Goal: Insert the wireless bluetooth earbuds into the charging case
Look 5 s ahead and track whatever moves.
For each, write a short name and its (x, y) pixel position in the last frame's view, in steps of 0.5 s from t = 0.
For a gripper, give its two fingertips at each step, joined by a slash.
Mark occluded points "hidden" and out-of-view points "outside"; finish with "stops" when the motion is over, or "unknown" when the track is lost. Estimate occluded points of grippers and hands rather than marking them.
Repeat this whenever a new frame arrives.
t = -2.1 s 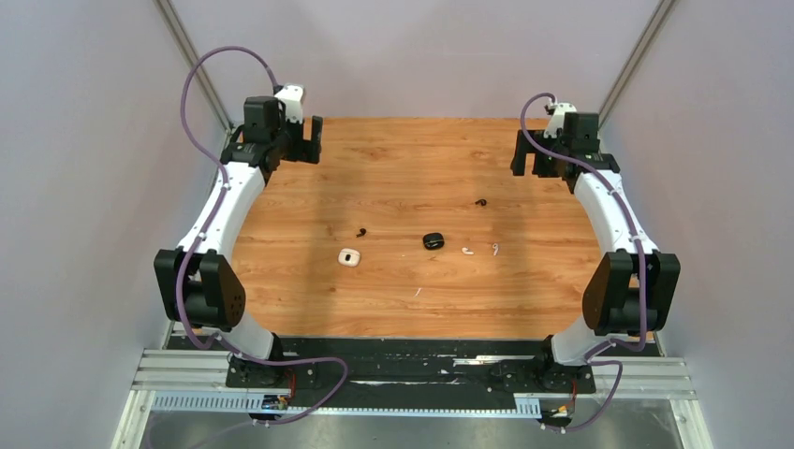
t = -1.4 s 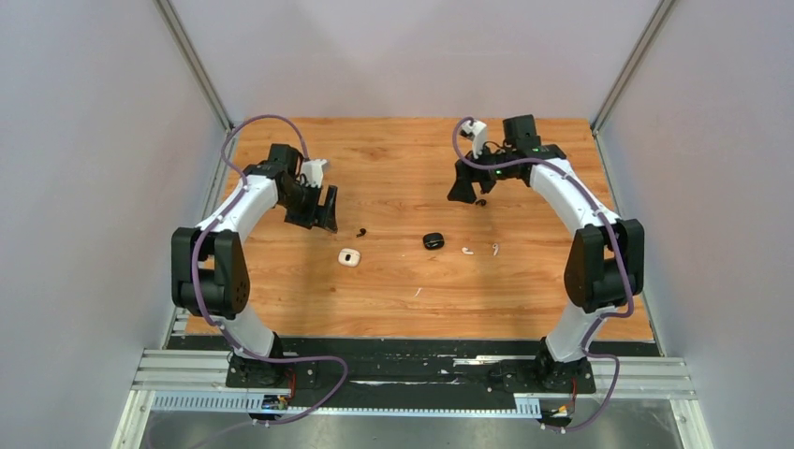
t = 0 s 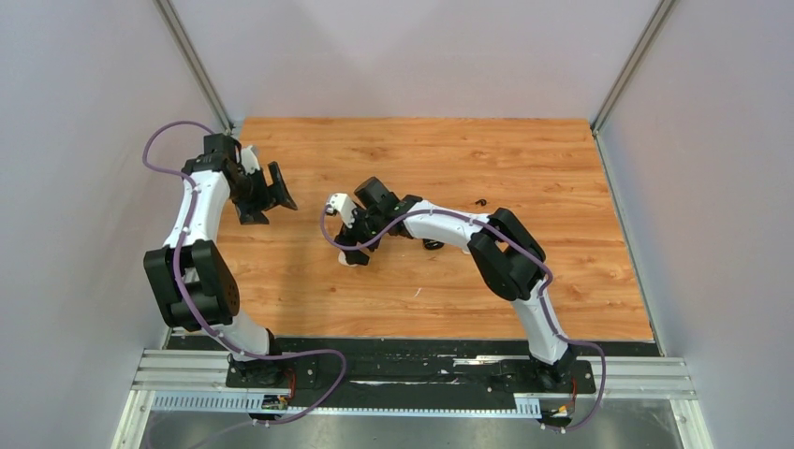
white charging case: (349, 257) (349, 257) hidden (359, 229) (400, 132) (397, 124) (392, 119) (395, 131) (402, 155) (406, 174) (403, 180)
robot's left gripper: (269, 221)/(294, 207) (272, 221)/(296, 208) (274, 224)/(298, 210) (294, 214)/(312, 200) (363, 149)/(371, 149) (383, 122)/(385, 126) (391, 122)/(391, 123) (392, 124)/(392, 124) (394, 149)/(395, 152) (399, 176)/(399, 181) (399, 178)/(400, 183)
robot's right gripper: (349, 262)/(358, 238) (350, 264)/(358, 241) (352, 266)/(355, 246) (364, 243)/(366, 231) (407, 140)/(414, 126) (403, 136)/(410, 122) (395, 133)/(402, 119) (392, 140)/(404, 113) (431, 140)/(444, 111) (417, 175)/(418, 159) (411, 182)/(411, 167)

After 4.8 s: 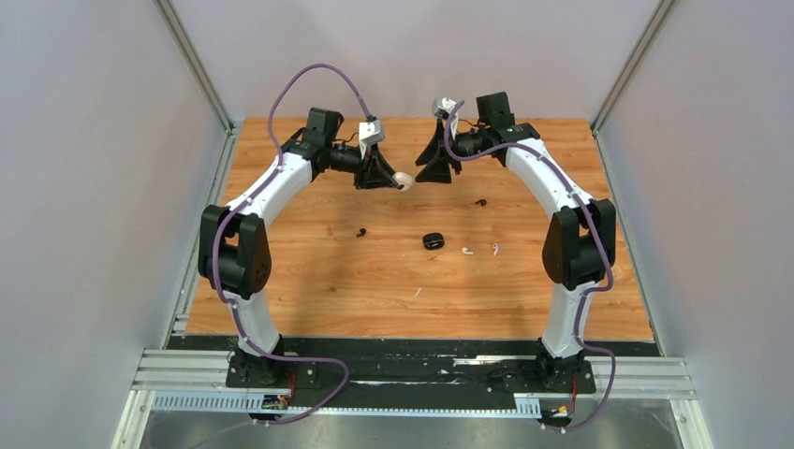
robot's right gripper: (415, 179)/(415, 164) (404, 185)/(404, 171) (404, 179)/(406, 168) (406, 178)/(408, 167) (411, 170)/(414, 159) (411, 173)/(414, 164) (411, 170)/(412, 167) (417, 170)/(417, 168) (412, 171)/(412, 169) (408, 173)/(408, 171) (402, 182)/(402, 181)

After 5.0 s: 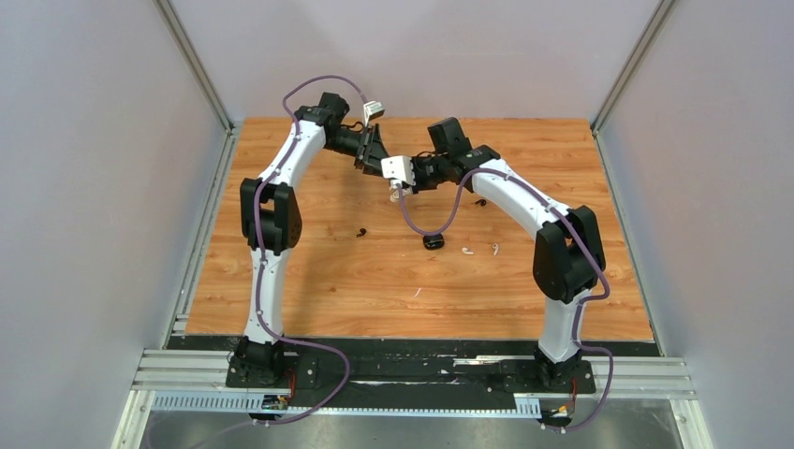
robot's right gripper: (402, 183)/(402, 181) (399, 180)/(399, 178) (399, 177)/(399, 175) (398, 173)/(398, 171) (403, 176)/(403, 161) (465, 175)/(473, 160) (497, 228)/(501, 221) (499, 244)/(500, 237) (491, 249)/(492, 244) (471, 234)/(472, 229) (487, 239)/(488, 233)

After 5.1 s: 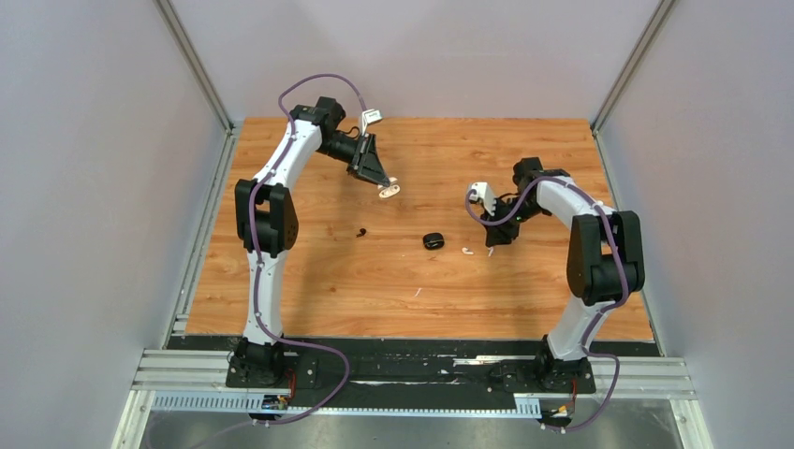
robot's right gripper: (486, 245)/(487, 238) (488, 248)/(488, 241) (490, 249)/(490, 243) (489, 247)/(490, 244) (483, 248)/(484, 247) (481, 254)/(486, 254) (495, 238)/(499, 234) (485, 257)/(481, 247) (483, 259)/(477, 249) (484, 260)/(481, 256) (485, 246)/(486, 245)

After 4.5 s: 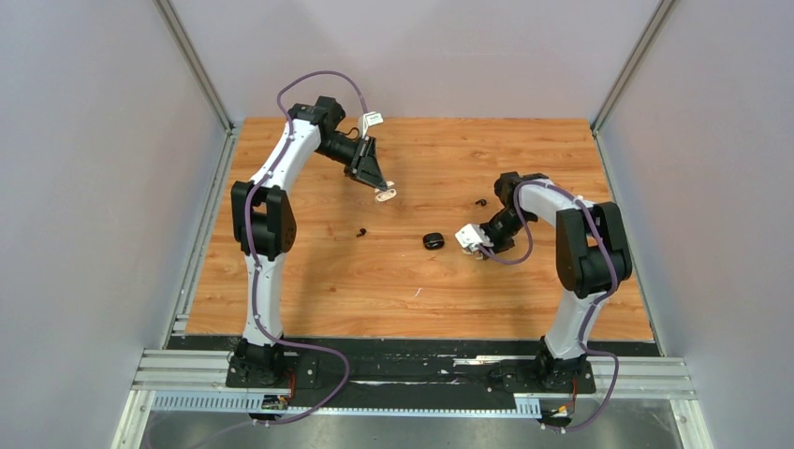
robot's right gripper: (484, 258)/(481, 255) (488, 247)/(490, 246) (488, 244)/(495, 245) (481, 248)/(484, 242) (478, 259)/(476, 249) (479, 257)/(475, 247) (477, 260)/(476, 256) (486, 265)/(488, 264) (491, 267)/(498, 266) (499, 258)/(506, 256) (494, 274)/(501, 268)

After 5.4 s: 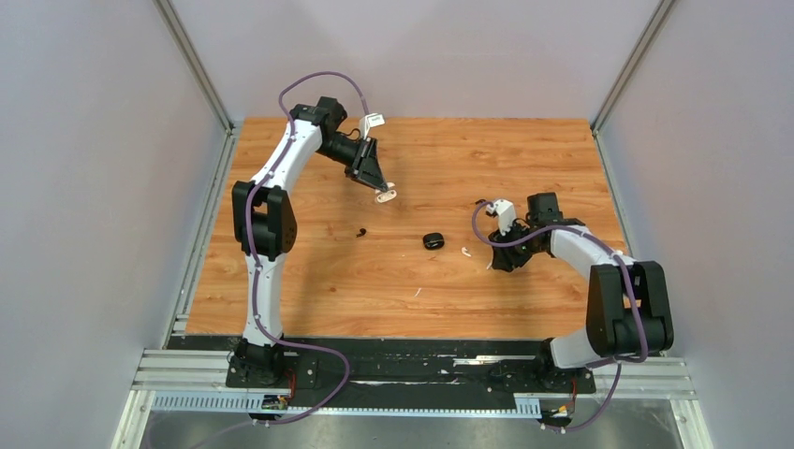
white charging case: (386, 193) (386, 193) (386, 193) (389, 191) (400, 195) (399, 202) (403, 199) (402, 197) stops
white earbud: (489, 264) (490, 262) (487, 255) (468, 199) (426, 183) (404, 192) (397, 203) stops
robot's left gripper: (386, 190)/(388, 189) (386, 190)/(388, 190) (386, 190)/(388, 190) (389, 187)/(392, 187) (400, 192)/(404, 190) (397, 200)/(400, 197) (403, 197)/(405, 195) (403, 194)/(405, 191) stops
robot's right gripper: (492, 266)/(499, 259) (492, 264)/(497, 259) (489, 259)/(491, 256) (484, 201)/(485, 197) (426, 186)/(427, 182) (403, 196)/(404, 192) (400, 206)/(400, 202) (403, 205)/(403, 201) (406, 196)/(407, 192) stops

